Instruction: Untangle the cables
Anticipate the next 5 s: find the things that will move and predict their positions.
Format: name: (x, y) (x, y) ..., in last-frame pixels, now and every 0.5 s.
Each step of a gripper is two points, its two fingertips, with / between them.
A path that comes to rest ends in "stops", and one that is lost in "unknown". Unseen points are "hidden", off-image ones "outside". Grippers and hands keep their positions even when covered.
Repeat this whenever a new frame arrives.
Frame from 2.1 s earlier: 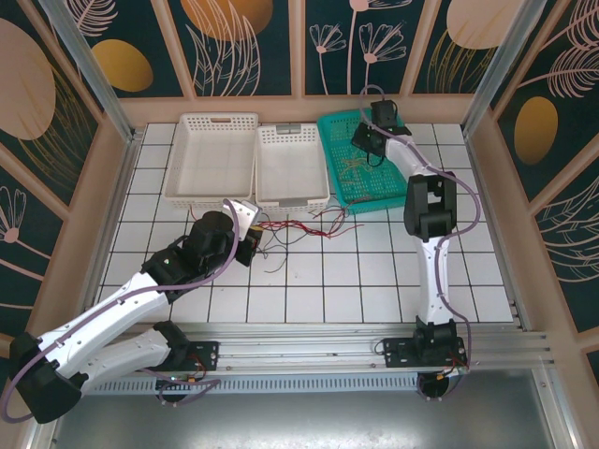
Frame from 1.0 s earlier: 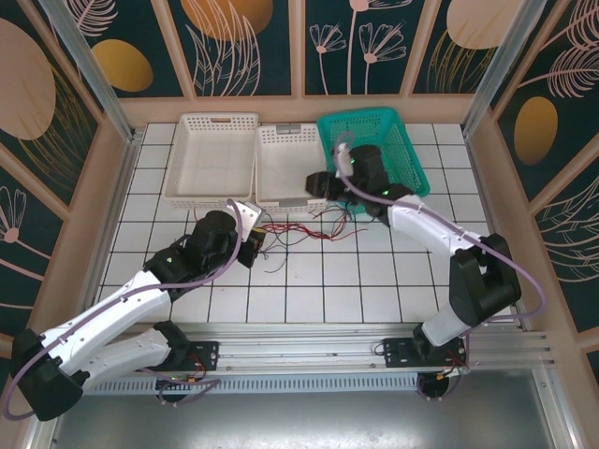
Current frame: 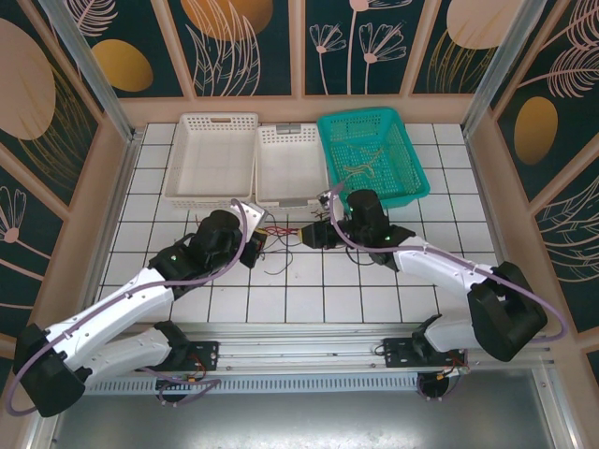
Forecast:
black cable: (292, 234) (292, 234) (292, 234) (294, 234) (326, 225) (368, 221) (403, 219) (426, 221) (421, 221) (411, 222) (382, 225)
red cable: (303, 236) (303, 236) (303, 236) (305, 235) (314, 221) (333, 215) (344, 213) (337, 213) (312, 208) (272, 206) (236, 212)
black cable: (278, 247) (278, 247) (278, 247) (279, 248) (284, 252) (305, 246) (317, 235) (314, 224) (290, 228) (261, 232) (257, 241)
red cable: (297, 233) (297, 233) (297, 233) (299, 233) (309, 222) (325, 219) (330, 215) (313, 210) (279, 202) (241, 201) (217, 210)
red cable: (270, 231) (270, 231) (270, 231) (271, 231) (283, 230) (294, 227) (297, 219) (283, 213) (250, 204) (215, 200) (201, 209)
black cable: (287, 239) (287, 239) (287, 239) (290, 239) (310, 228) (341, 221) (367, 217) (377, 218) (356, 224) (337, 231) (306, 234)
robot's left gripper: (264, 233)/(264, 233) (264, 233)/(264, 233) (264, 233)/(264, 233) (264, 234)/(264, 234) (265, 234)/(265, 234) (265, 234)/(265, 234) (252, 222)/(252, 222) (213, 209)/(213, 209) (161, 206)/(161, 206) (130, 200)/(130, 200) (165, 192)/(165, 192)
robot's right gripper: (299, 233)/(306, 230) (300, 232)/(306, 229) (298, 231)/(304, 229) (307, 227)/(307, 227) (358, 203)/(358, 203) (417, 188)/(417, 188) (450, 198)/(450, 198) (478, 204)/(478, 204) (490, 211)/(490, 211) (488, 212)/(488, 212) (415, 220)/(415, 220)

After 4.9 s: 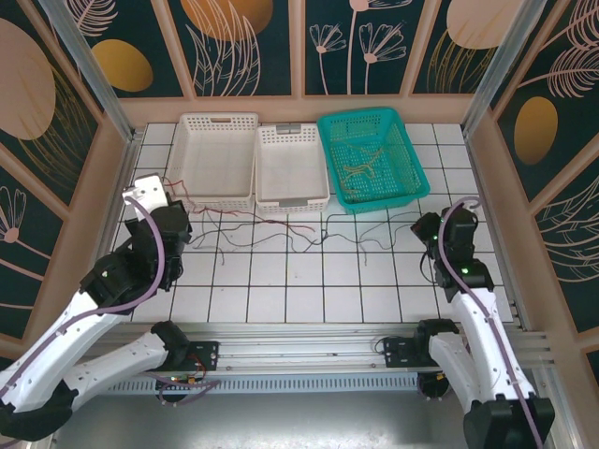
black cable: (383, 232) (380, 199) (361, 167) (303, 148) (290, 150) (289, 169) (294, 176) stops
red cable: (229, 212) (265, 208) (290, 206) (290, 206) (290, 206) (290, 206) (293, 207) (293, 206) (294, 207) (301, 206) (325, 199)
black cable: (255, 240) (268, 244) (277, 246) (277, 246) (277, 246) (277, 246) (277, 246) (277, 246) (282, 245) (284, 234) (290, 227)
red cable: (211, 210) (240, 206) (260, 203) (260, 203) (260, 204) (260, 204) (263, 205) (263, 205) (260, 205) (254, 201) (242, 196)
red cable: (196, 210) (223, 207) (241, 206) (241, 206) (241, 207) (241, 207) (243, 208) (243, 208) (241, 208) (237, 206) (223, 203)
black cable: (305, 236) (309, 228) (312, 224) stops
robot's left gripper: (157, 194)/(157, 194) (190, 190)/(190, 190) (204, 200)/(204, 200) (206, 201)/(206, 201) (207, 202)/(207, 202) (208, 203)/(208, 203) (210, 203)/(210, 203) (213, 204)/(213, 204) (212, 204)/(212, 204) (211, 204)/(211, 204) (192, 200)/(192, 200)
robot's right gripper: (426, 218)/(426, 218) (409, 176)/(409, 176) (388, 95)/(388, 95) (317, 55)/(317, 55) (291, 96)/(291, 96) (290, 135)/(299, 136) (298, 138)/(312, 137) (301, 220)/(315, 215) (308, 219)/(322, 214) (312, 223)/(319, 221) (332, 221)/(332, 221)

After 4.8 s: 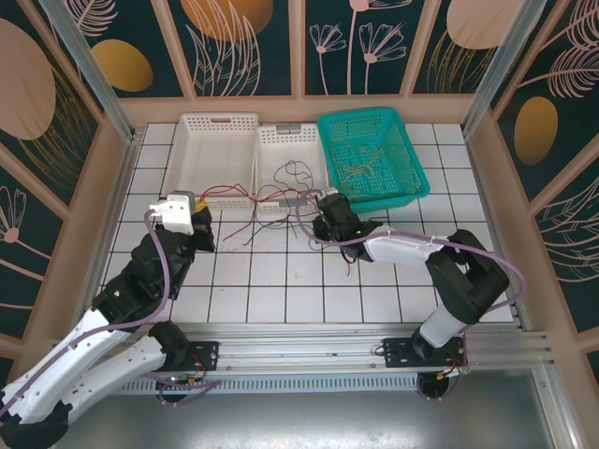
red cable: (305, 206) (354, 189) (358, 190) (314, 134) (249, 110) (217, 118) (210, 137) (202, 157) (198, 169) stops
black cable: (285, 227) (296, 227) (296, 227) (296, 235) (290, 244) (301, 248) (301, 248) (301, 248) (301, 248) (301, 251) (300, 256)
red cable: (251, 199) (229, 191) (238, 197) (279, 226) (289, 238) (290, 239) (290, 239) (290, 239) (291, 240) stops
red cable: (235, 205) (204, 201) (205, 210) (233, 224) (238, 227) (241, 228) (241, 228) (241, 228) (242, 229) stops
robot's left gripper: (203, 202)/(203, 202) (165, 199)/(165, 199) (183, 203)/(183, 203) (222, 222)/(222, 222) (230, 226)/(230, 226) (232, 226)/(232, 226) (233, 226)/(233, 226) (234, 226)/(234, 226) stops
robot's right gripper: (322, 220)/(322, 220) (355, 214)/(355, 214) (362, 205)/(362, 205) (315, 145)/(315, 145) (248, 125)/(248, 125) (225, 145)/(225, 145) (231, 166)/(231, 166) (226, 169)/(232, 168) (228, 160)/(238, 159) (255, 143)/(268, 139) (281, 222)/(291, 216)

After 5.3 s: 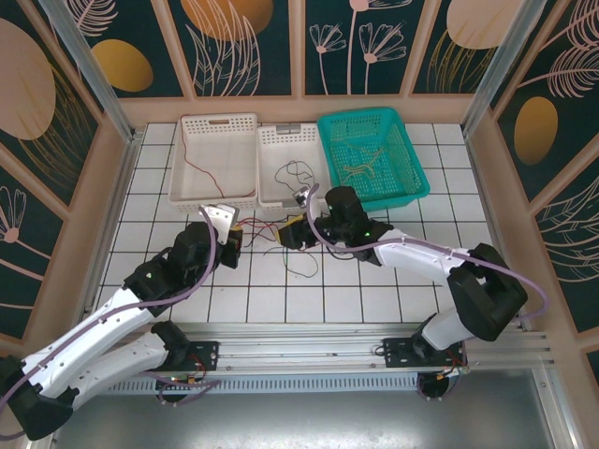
black cable: (298, 257) (299, 257) (304, 256) (317, 255) (335, 254) (347, 255) (346, 255) (345, 256) (339, 253) (308, 232) (285, 164)
red cable: (295, 241) (295, 240) (297, 229) (305, 219) (317, 211) (325, 206) (325, 206) (326, 206) (335, 209) (367, 213) (393, 217)
red cable: (246, 230) (247, 231) (251, 236) (255, 238) (260, 238) (262, 239) (262, 239) (262, 239) (262, 241) (261, 246) (261, 252)
robot's left gripper: (238, 228)/(238, 228) (239, 229)/(240, 229) (229, 224)/(248, 230) (243, 227)/(263, 231) (281, 240)/(296, 248) (314, 252)/(326, 265) (314, 248)/(329, 261) (319, 246)/(327, 254) (321, 250)/(321, 250) (301, 233)/(301, 233) (273, 176)/(273, 176)
robot's right gripper: (276, 234)/(285, 227) (273, 238)/(273, 238) (277, 228)/(277, 228) (295, 210)/(295, 210) (305, 200)/(305, 200) (305, 202)/(305, 202) (304, 203)/(305, 202) (304, 203)/(304, 203) (310, 199)/(310, 199) (365, 192)/(365, 192) (380, 200)/(380, 200)

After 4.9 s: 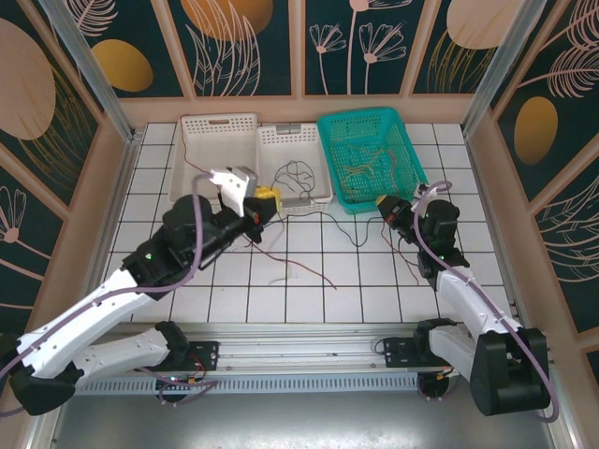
black cable: (284, 215) (288, 143) (300, 121) (292, 134) (294, 154) (295, 166) (296, 171) stops
robot's left gripper: (278, 192)/(278, 192) (275, 141)/(275, 141) (278, 100)/(278, 100) (278, 94)/(278, 94) (284, 124)/(284, 124) (288, 149)/(288, 149) (285, 164)/(294, 164) (278, 164)/(302, 164) (271, 146)/(301, 146) (263, 132)/(295, 130) (238, 152)/(271, 148)
robot's right gripper: (379, 199)/(379, 199) (379, 204)/(379, 204) (380, 200)/(380, 200) (377, 203)/(377, 203) (376, 204)/(376, 204) (373, 205)/(374, 205) (373, 205)/(373, 205) (371, 206)/(371, 206) (370, 206)/(370, 206) (370, 205)/(370, 205) (366, 198)/(366, 198)

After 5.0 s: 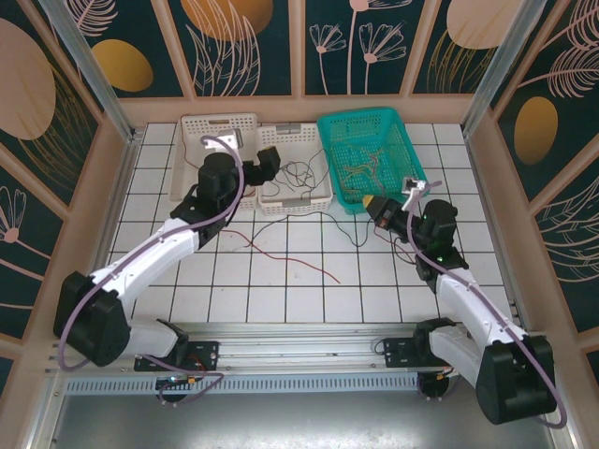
red cable: (383, 212) (323, 170) (259, 134) (231, 148) (221, 177) (217, 192) (233, 181) stops
robot's left gripper: (238, 153)/(270, 148) (213, 196)/(244, 188) (200, 220)/(229, 209) (199, 228)/(228, 216) (198, 230)/(227, 219) (198, 231)/(227, 219) (199, 233)/(229, 222) (213, 240)/(243, 230) (224, 240)/(249, 232) (233, 239)/(250, 234) (237, 238)/(252, 234)
robot's right gripper: (365, 198)/(365, 198) (312, 157)/(312, 157) (231, 119)/(232, 119) (213, 141)/(213, 141) (204, 176)/(204, 176) (204, 181)/(208, 182) (204, 164)/(213, 166) (222, 121)/(237, 117) (255, 161)/(272, 156) (275, 167)/(295, 158) (287, 175)/(308, 166)

